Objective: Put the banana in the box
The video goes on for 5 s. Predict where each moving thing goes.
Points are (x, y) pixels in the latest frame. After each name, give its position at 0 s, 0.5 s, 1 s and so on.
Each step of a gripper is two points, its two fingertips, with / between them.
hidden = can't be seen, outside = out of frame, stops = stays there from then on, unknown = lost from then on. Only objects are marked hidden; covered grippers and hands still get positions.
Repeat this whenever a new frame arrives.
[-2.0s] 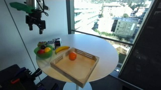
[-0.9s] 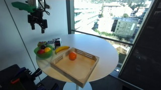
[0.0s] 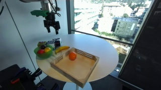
gripper: (57, 34)/(50, 33) (60, 37)/(53, 36) (61, 37)/(54, 35) (60, 39)/(54, 37) (61, 43)/(55, 41) (64, 45)/(57, 43) (64, 46)/(58, 44) (64, 47)/(59, 46) (65, 49)/(59, 47) (64, 49)/(59, 48) (63, 50)/(61, 50)

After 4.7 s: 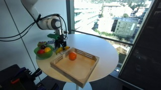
yellow banana: (62, 49) (63, 48) (64, 48) (63, 46) (63, 45) (63, 45) (65, 47) (67, 50) (69, 53) (71, 55) (71, 57)
gripper: (64, 50)/(60, 48) (63, 50)/(61, 49) (64, 49)/(62, 48) (63, 47)/(61, 46) (63, 46)/(60, 45) (63, 46)/(61, 46) (65, 49)/(62, 48) (67, 52)/(64, 51) (69, 55)/(66, 54) (71, 56)/(69, 54) (71, 58)/(69, 56)

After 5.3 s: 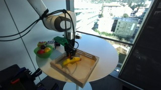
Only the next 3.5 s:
yellow banana: (71, 61) (68, 63) stops
gripper: (71, 59)/(68, 57) (73, 59)/(67, 55) (74, 56)/(68, 52) (72, 51)/(66, 48) (66, 47)/(60, 44) (63, 43)/(56, 41) (61, 39)/(54, 37) (59, 34)/(52, 32)

